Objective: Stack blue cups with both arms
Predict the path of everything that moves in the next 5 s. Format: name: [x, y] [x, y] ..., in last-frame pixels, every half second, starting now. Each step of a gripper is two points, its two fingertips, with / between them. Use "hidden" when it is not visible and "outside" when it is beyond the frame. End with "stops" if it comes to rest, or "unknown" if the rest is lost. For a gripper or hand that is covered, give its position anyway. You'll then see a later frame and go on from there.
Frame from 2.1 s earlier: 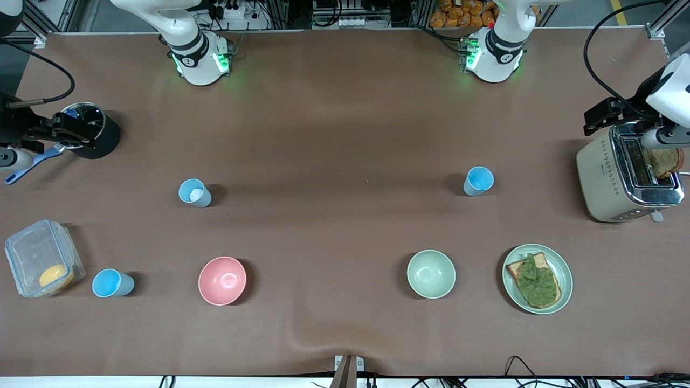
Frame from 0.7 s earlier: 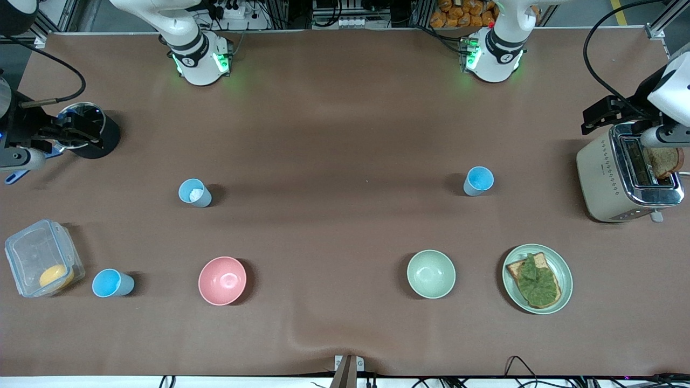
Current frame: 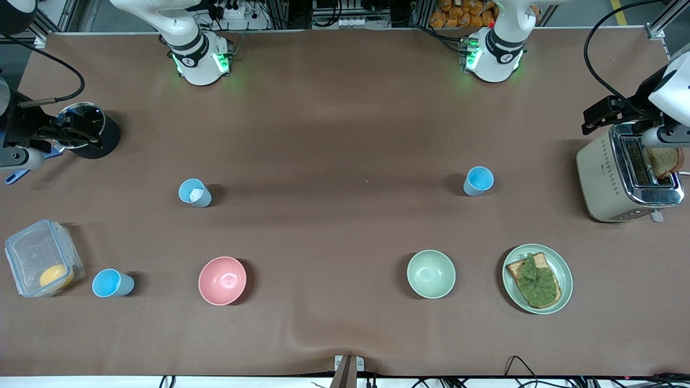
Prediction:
blue cup with white lump inside: [195, 193] [195, 193] [195, 193] [195, 193] [195, 193] [195, 193] [195, 193] [195, 193] [197, 193] [202, 194] [211, 194]
robot's left gripper: [586, 131]/[632, 130] [586, 131]/[632, 130] [586, 131]/[632, 130] [589, 132]/[635, 130] [589, 132]/[635, 130] [589, 132]/[635, 130] [588, 132]/[634, 131] [576, 144]/[619, 142] [548, 159]/[589, 157] [515, 166]/[554, 163] [493, 169]/[531, 165]
robot's right gripper: [52, 149]/[99, 144] [53, 147]/[100, 143] [92, 169]/[135, 162] [134, 188]/[171, 183] [176, 182]/[208, 179] [189, 177]/[218, 175] [192, 175]/[222, 174] [193, 182]/[221, 182] [196, 191]/[221, 191] [210, 192]/[214, 192] [216, 192]/[217, 192]

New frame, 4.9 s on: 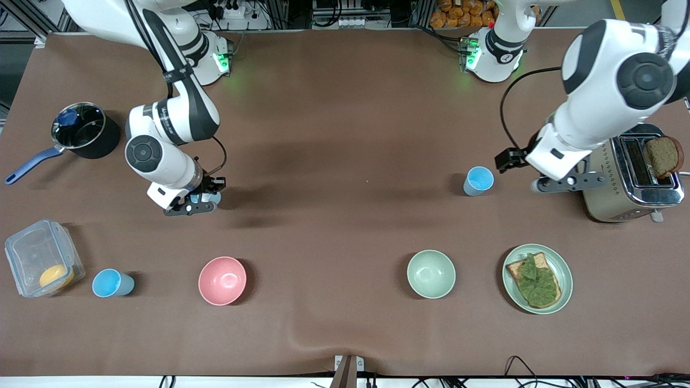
blue cup with white lump inside: [205, 194] [243, 188] [293, 177] [343, 167] stops
robot's left gripper: [501, 170]/[538, 166] [483, 174]/[519, 170] [475, 183]/[509, 179] [469, 186]/[502, 182] [458, 188]/[488, 186] [455, 187]/[485, 185] [452, 185]/[481, 183] [446, 183]/[474, 181] [446, 182]/[474, 180] [453, 182]/[469, 181] [467, 177]/[469, 177]
robot's right gripper: [212, 191]/[213, 191] [261, 188]/[262, 188] [317, 187]/[318, 187] [345, 168]/[346, 168] [347, 167]/[351, 167] [332, 166]/[356, 167] [256, 170]/[290, 173] [182, 192]/[217, 191] [163, 190]/[199, 188] [158, 191]/[194, 188] [155, 191]/[192, 189]

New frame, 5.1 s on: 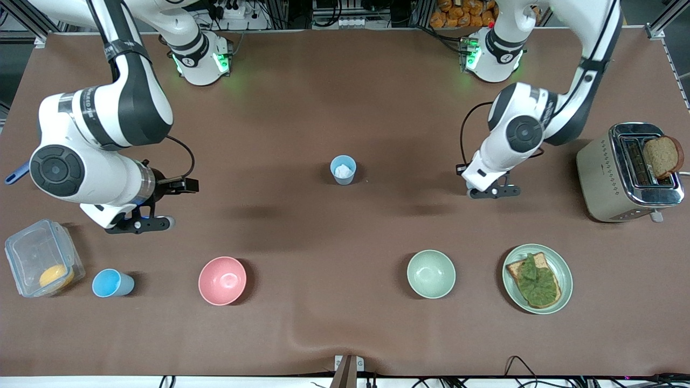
empty blue cup: hidden [450, 169] [391, 146] [360, 146] [348, 151] [345, 158] [344, 160] stops
robot's left gripper: [470, 176]/[471, 176] [442, 163]/[444, 163] [380, 137]/[381, 137] [349, 141]/[350, 141] [341, 143]/[343, 143] [337, 154]/[338, 154] [334, 155]/[335, 155] [331, 158]/[332, 158] [329, 162]/[338, 161] [321, 167]/[351, 163] [387, 163]/[422, 155]
robot's right gripper: [155, 191]/[192, 189] [156, 191]/[192, 189] [153, 193]/[189, 190] [98, 186]/[139, 186] [87, 158]/[127, 158] [55, 165]/[93, 168] [45, 162]/[85, 165] [46, 155]/[89, 158] [43, 154]/[84, 158] [49, 154]/[90, 157] [50, 154]/[91, 157]

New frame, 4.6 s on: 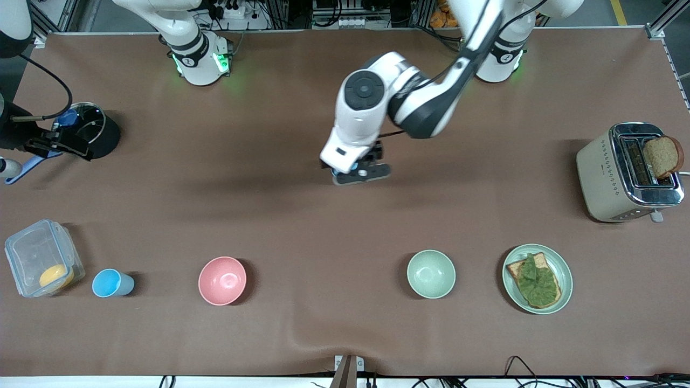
robot's left gripper: [333, 169]/[365, 163] [415, 158]/[453, 152] [536, 143]/[582, 139] [567, 138]/[613, 136] [578, 138]/[625, 136] [575, 136]/[621, 134] [570, 134]/[615, 131] [566, 133]/[611, 131] [566, 129]/[612, 127] [566, 131]/[612, 129] [578, 133]/[625, 129]

